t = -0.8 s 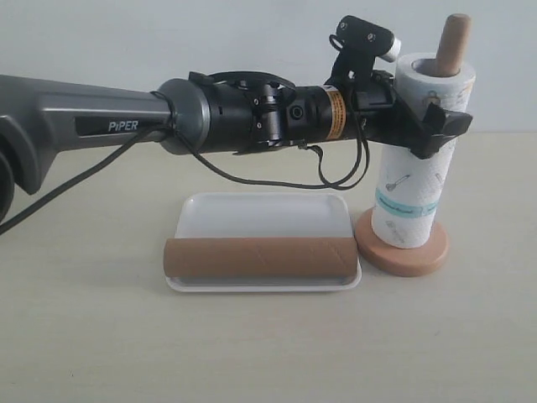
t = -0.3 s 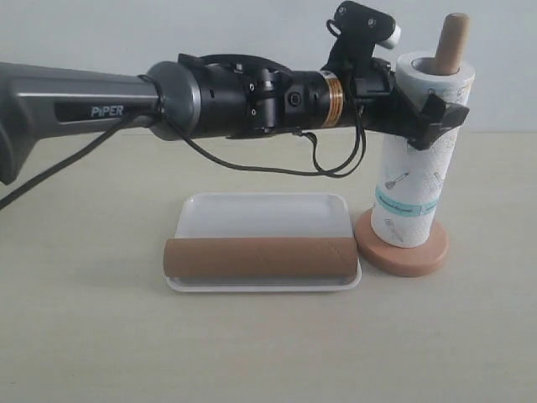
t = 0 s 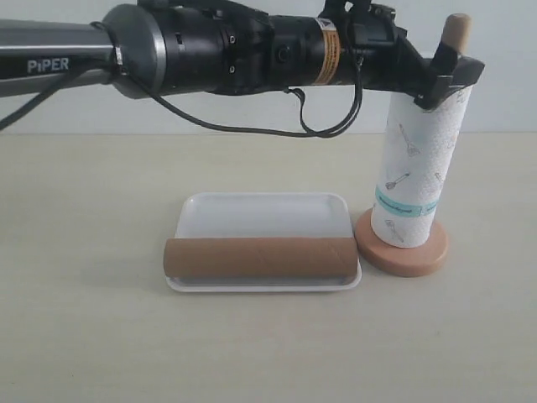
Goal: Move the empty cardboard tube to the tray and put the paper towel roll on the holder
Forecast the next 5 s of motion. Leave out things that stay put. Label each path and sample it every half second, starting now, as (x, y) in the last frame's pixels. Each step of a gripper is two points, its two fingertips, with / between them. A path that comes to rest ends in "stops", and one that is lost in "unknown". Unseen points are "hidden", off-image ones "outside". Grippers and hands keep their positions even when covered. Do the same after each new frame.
robot's left gripper: (412, 39)/(483, 73) (453, 20)/(518, 32) (438, 55)/(440, 54) (391, 162)/(393, 163) (337, 313)/(338, 316) (336, 311)/(336, 313) (35, 12)/(33, 5) outside outside outside outside

